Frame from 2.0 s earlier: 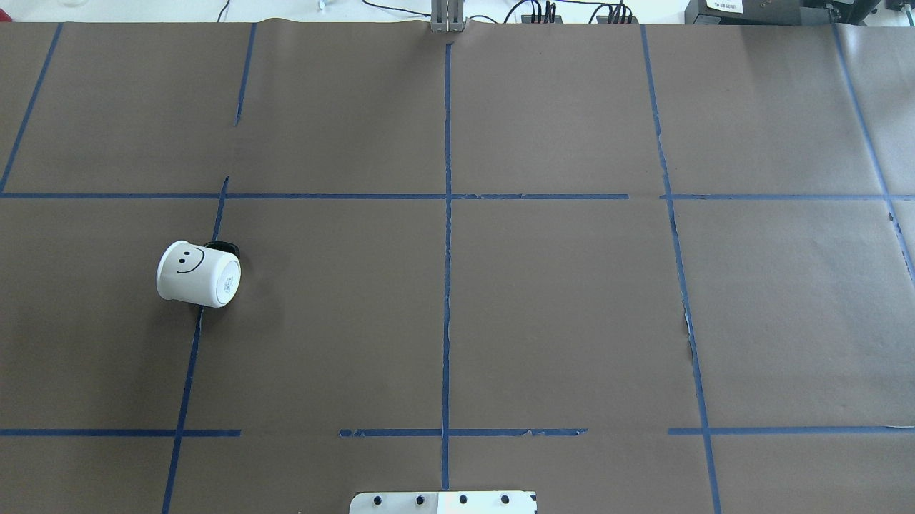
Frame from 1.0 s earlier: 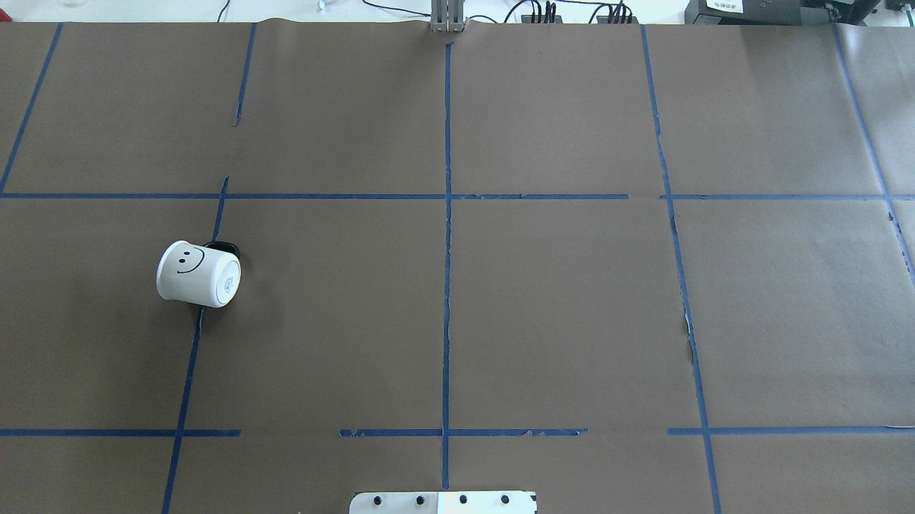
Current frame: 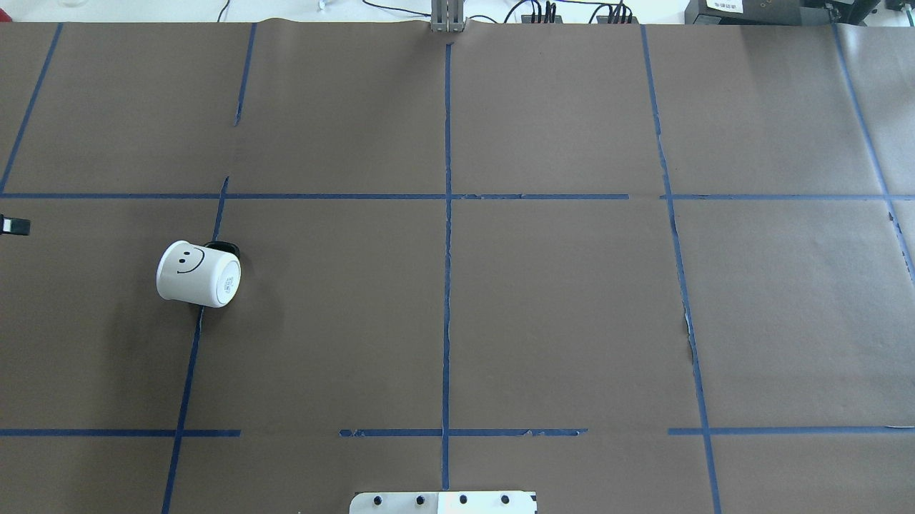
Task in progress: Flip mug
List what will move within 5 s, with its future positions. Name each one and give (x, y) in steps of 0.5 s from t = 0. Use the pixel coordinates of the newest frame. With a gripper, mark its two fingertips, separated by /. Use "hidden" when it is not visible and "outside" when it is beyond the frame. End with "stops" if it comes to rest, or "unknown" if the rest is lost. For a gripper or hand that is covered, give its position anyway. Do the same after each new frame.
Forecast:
white smiley mug with black handle: (199, 273) (199, 273) (199, 273) (201, 274) (208, 278) (215, 282) (245, 250) (298, 236) (367, 233) (420, 244) (441, 256)
robot's left gripper: outside/(16, 226) (54, 265)/(81, 263) (123, 250)/(141, 243) (167, 249)/(181, 241) (196, 265)/(207, 258) (221, 286)/(224, 284) (253, 241)/(253, 239) (301, 225)/(302, 223) (386, 203)/(389, 201) (453, 237)/(456, 236) (462, 257)/(466, 256)

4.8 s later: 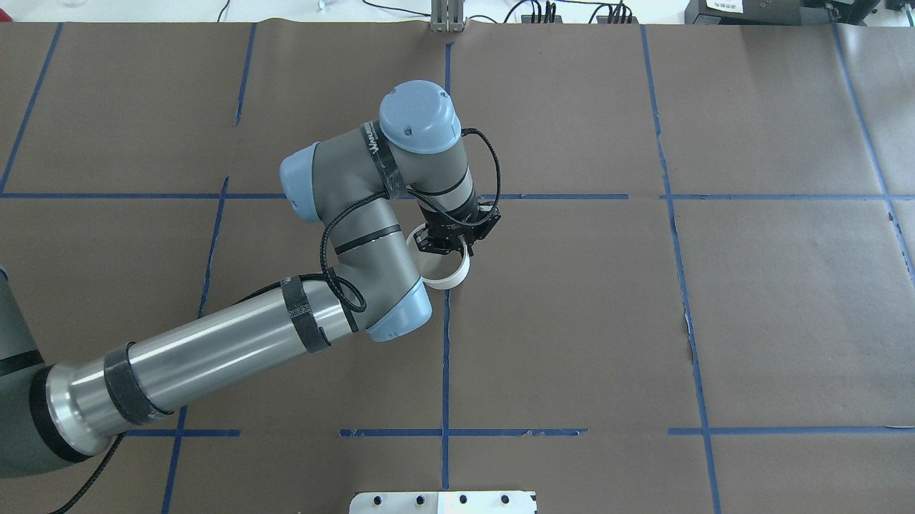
robot's left gripper: (462, 252)/(465, 251) (456, 258)/(473, 251) (386, 206)/(445, 190) (162, 133)/(221, 145) outside outside stops

